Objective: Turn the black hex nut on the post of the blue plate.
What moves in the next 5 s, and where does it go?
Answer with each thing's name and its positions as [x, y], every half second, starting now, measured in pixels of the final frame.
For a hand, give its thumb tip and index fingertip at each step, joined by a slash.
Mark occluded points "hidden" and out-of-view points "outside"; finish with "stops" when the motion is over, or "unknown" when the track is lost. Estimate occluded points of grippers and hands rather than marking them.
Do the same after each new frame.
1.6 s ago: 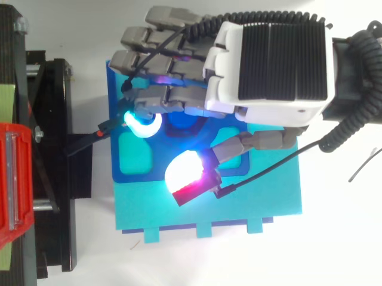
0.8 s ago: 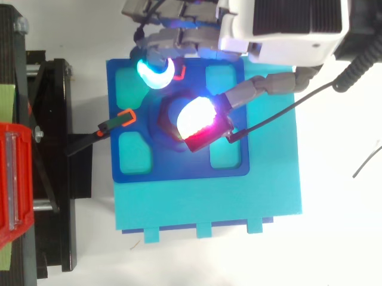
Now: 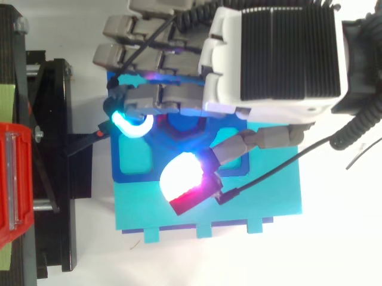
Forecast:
five-fingered robot hand: [176, 184]/[134, 127] [184, 166]/[143, 113] [191, 148]/[152, 100] [200, 127]/[160, 80] [197, 129]/[155, 79] [188, 151]/[147, 98] [178, 175]/[142, 121] [184, 160]/[147, 110] [183, 162]/[144, 110] [179, 170]/[138, 115] [174, 179]/[131, 120]

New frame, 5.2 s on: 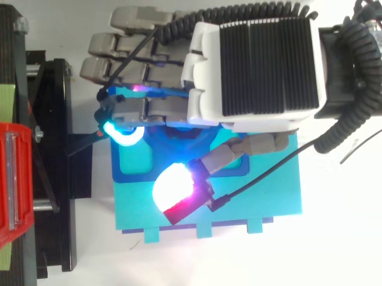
five-fingered robot hand: [168, 193]/[126, 135] [174, 195]/[137, 139] [181, 170]/[147, 119] [178, 178]/[140, 123] [174, 185]/[134, 127] [170, 192]/[128, 131] [173, 195]/[131, 137] [181, 171]/[143, 116] [190, 147]/[154, 95] [196, 129]/[159, 78] [191, 148]/[146, 94]

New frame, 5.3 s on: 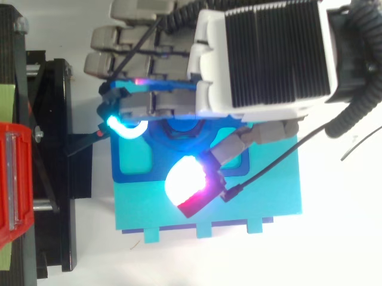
five-fingered robot hand: [181, 187]/[130, 129] [179, 202]/[130, 146] [184, 190]/[139, 136] [190, 169]/[147, 118] [197, 147]/[155, 99] [203, 129]/[161, 81] [198, 138]/[151, 87] [185, 175]/[132, 119] [188, 187]/[143, 135] [194, 169]/[147, 119] [205, 135]/[160, 88]

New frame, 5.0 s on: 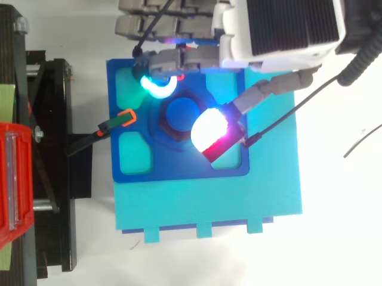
five-fingered robot hand: [205, 135]/[160, 88] [201, 136]/[155, 88] [181, 189]/[128, 133] [186, 195]/[137, 142] [192, 175]/[146, 124] [201, 145]/[156, 96] [203, 130]/[161, 81] [189, 147]/[140, 95] [186, 169]/[129, 121] [192, 171]/[132, 133] [196, 160]/[138, 127]

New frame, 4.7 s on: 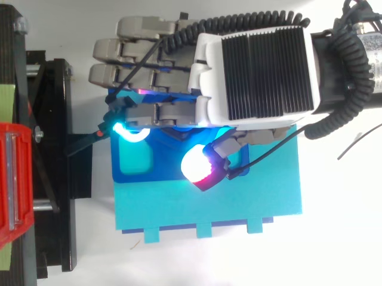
five-fingered robot hand: [193, 167]/[133, 133] [197, 155]/[142, 123] [195, 158]/[139, 122] [192, 160]/[137, 120] [200, 161]/[142, 116] [267, 155]/[190, 93] [367, 160]/[255, 74] [381, 182]/[266, 101] [381, 206]/[266, 117] stops

